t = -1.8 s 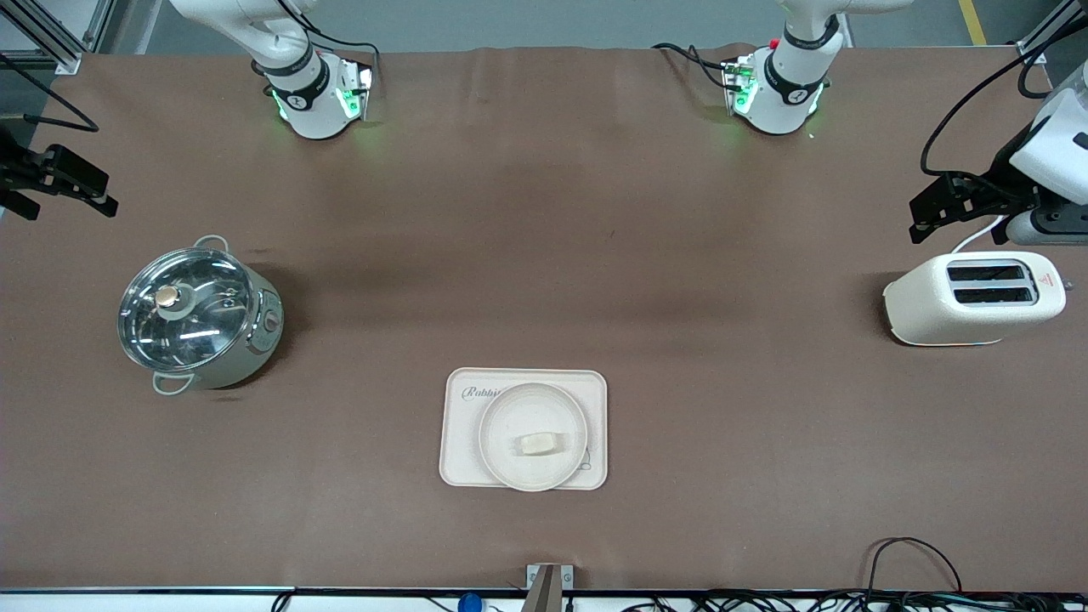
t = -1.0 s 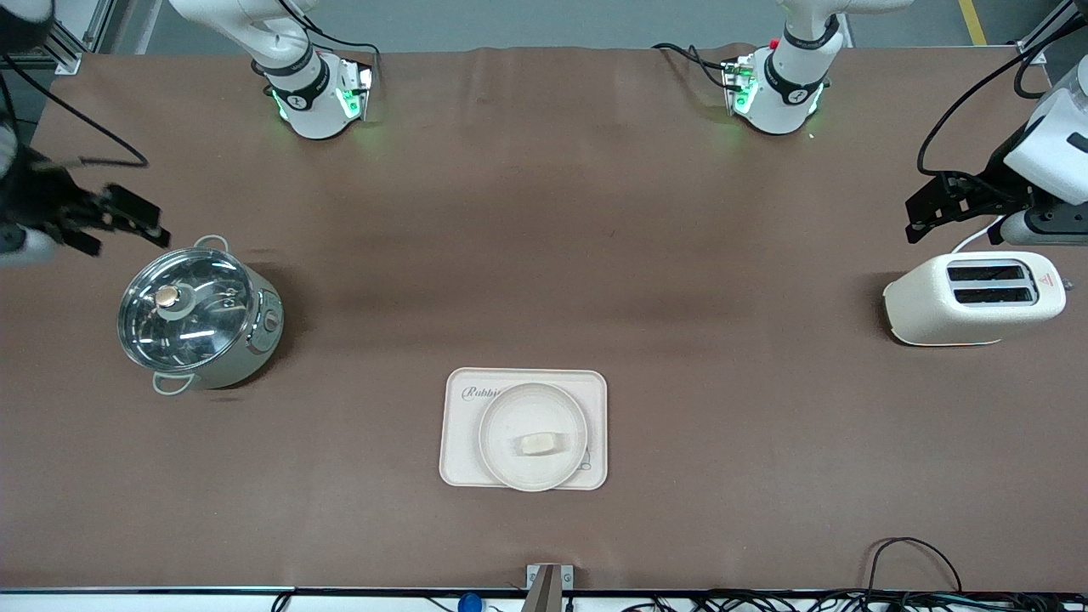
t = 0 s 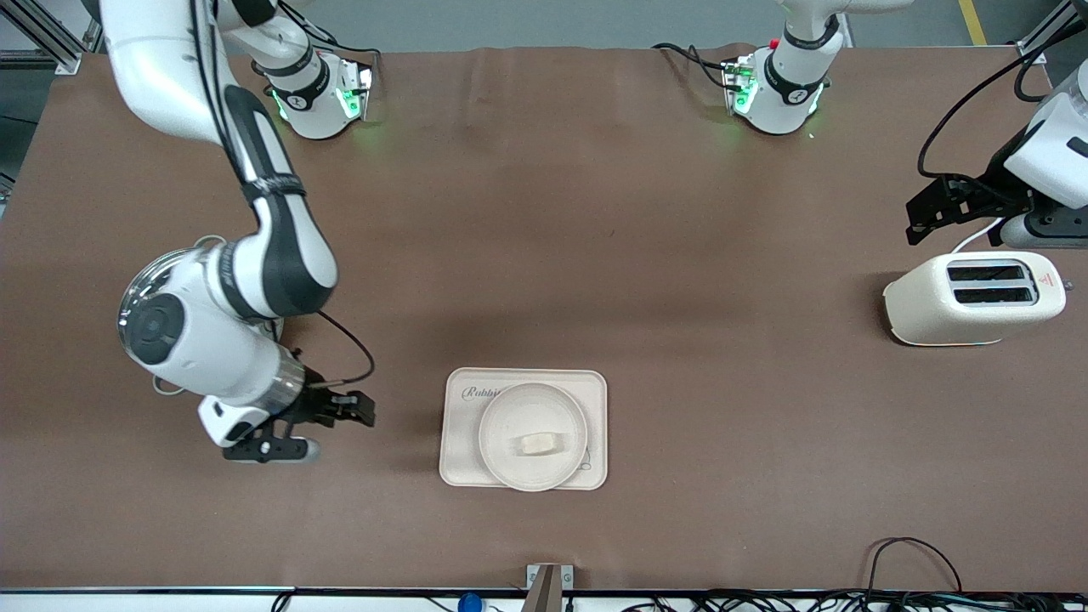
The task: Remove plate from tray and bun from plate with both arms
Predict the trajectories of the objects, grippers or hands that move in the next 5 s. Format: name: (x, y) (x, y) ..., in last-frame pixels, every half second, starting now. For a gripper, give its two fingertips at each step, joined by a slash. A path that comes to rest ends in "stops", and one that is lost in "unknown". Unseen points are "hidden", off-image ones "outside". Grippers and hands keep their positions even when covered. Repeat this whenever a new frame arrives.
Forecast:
round white plate: (534, 437) (534, 437) (534, 437) (534, 437) (534, 437) (534, 437) (535, 439) (548, 413) (567, 365) (563, 339) (558, 313)
small white bun: (539, 444) (539, 444) (539, 444) (539, 444) (539, 444) (539, 444) (536, 445) (547, 420) (568, 372) (565, 345) (563, 318)
robot's right gripper: (331, 422)/(369, 421) (414, 435)/(443, 436) (452, 433)/(475, 434) (470, 431)/(490, 433) (478, 429)/(491, 430) (481, 429)/(488, 430) (484, 431)/(485, 431) (490, 425)/(492, 425) (515, 365)/(517, 365) (511, 313)/(513, 312) (506, 317)/(508, 317)

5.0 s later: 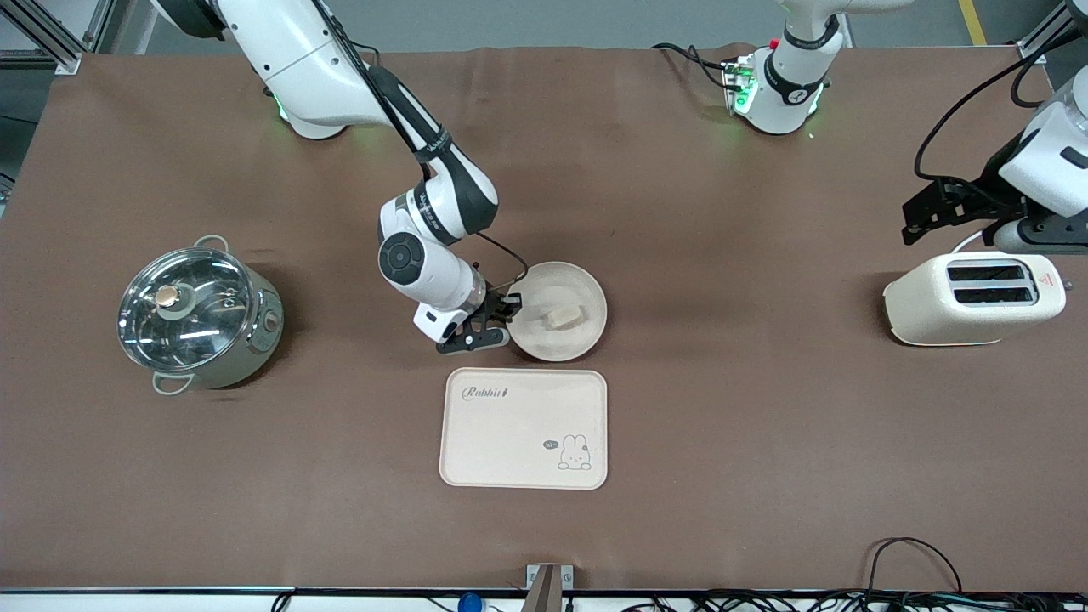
round white plate: (558, 311) (547, 311) (539, 312) stops
small white bun: (563, 316) (551, 316) (542, 317) (539, 318) hidden hidden hidden hidden (760, 369) (763, 372) (770, 379)
robot's left gripper: (908, 239)/(982, 240) (783, 244)/(849, 242) (624, 305)/(679, 296) (557, 326)/(606, 315) (520, 323)/(565, 314) (512, 317)/(555, 311) (518, 322)/(550, 318) (541, 327)/(547, 326) (693, 360)/(701, 360) (777, 374)/(783, 375) (752, 377)/(787, 379)
robot's right gripper: (506, 318)/(508, 318) (502, 320)/(504, 320) (482, 324)/(490, 322) (449, 333)/(487, 328) (332, 341)/(382, 339) (175, 314)/(233, 319) (131, 286)/(191, 293) (67, 271)/(134, 273) (37, 236)/(107, 238) (51, 233)/(119, 234) (54, 226)/(122, 227)

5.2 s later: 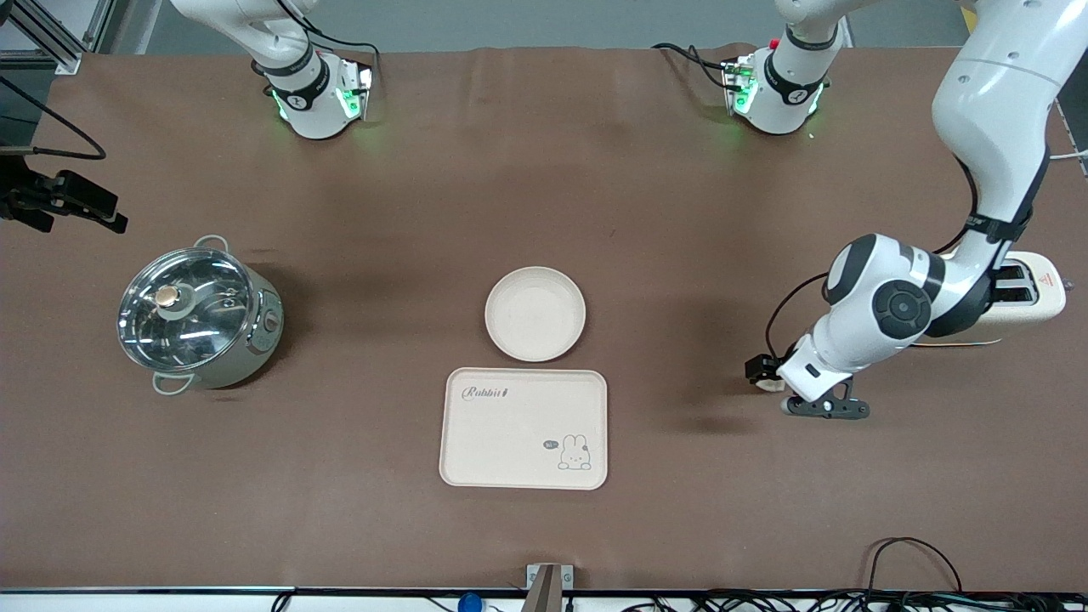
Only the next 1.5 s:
robot's left gripper: (754, 380)/(799, 383) (808, 353)/(871, 354) (896, 268)/(971, 269) (902, 211)/(980, 214)

